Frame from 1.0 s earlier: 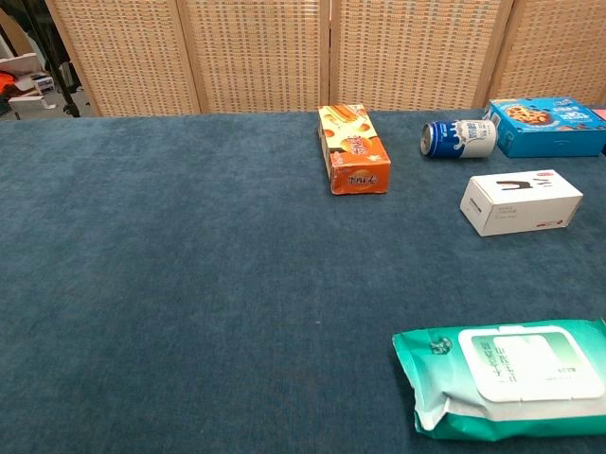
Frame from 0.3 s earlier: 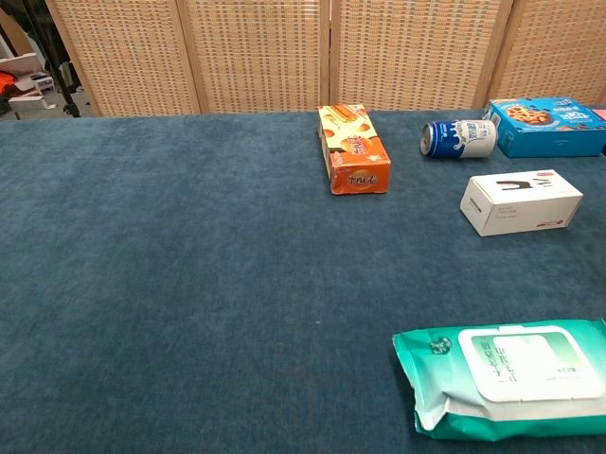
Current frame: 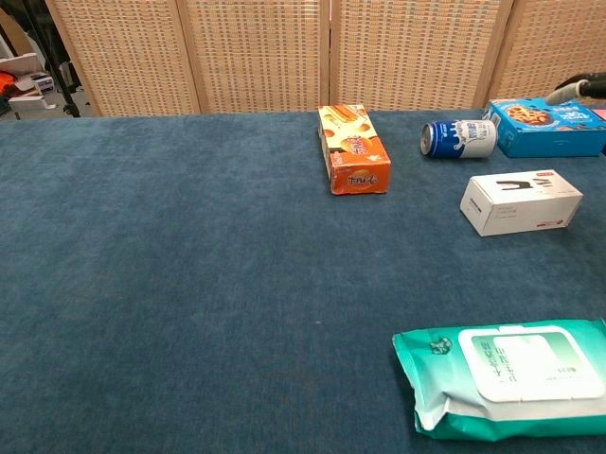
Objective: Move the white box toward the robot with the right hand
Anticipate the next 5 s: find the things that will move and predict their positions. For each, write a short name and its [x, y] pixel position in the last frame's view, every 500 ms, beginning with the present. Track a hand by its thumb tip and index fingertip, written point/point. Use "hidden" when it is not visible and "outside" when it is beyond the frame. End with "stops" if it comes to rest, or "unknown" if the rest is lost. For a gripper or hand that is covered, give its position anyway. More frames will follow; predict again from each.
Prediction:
white box: [521, 201] [521, 201] [512, 198] [519, 208] [551, 248] [560, 256] [543, 231] [542, 230] [541, 231] [548, 251] [557, 272]
right robot hand: [604, 164]/[546, 101] [581, 217]/[523, 151] [535, 207]/[514, 175] [548, 214]/[519, 184] [593, 240]/[553, 223] [595, 247]/[558, 223] [571, 219]/[515, 155] [545, 244]/[499, 182] [535, 234]/[515, 202] [548, 246]/[519, 221] [560, 266]/[525, 246]

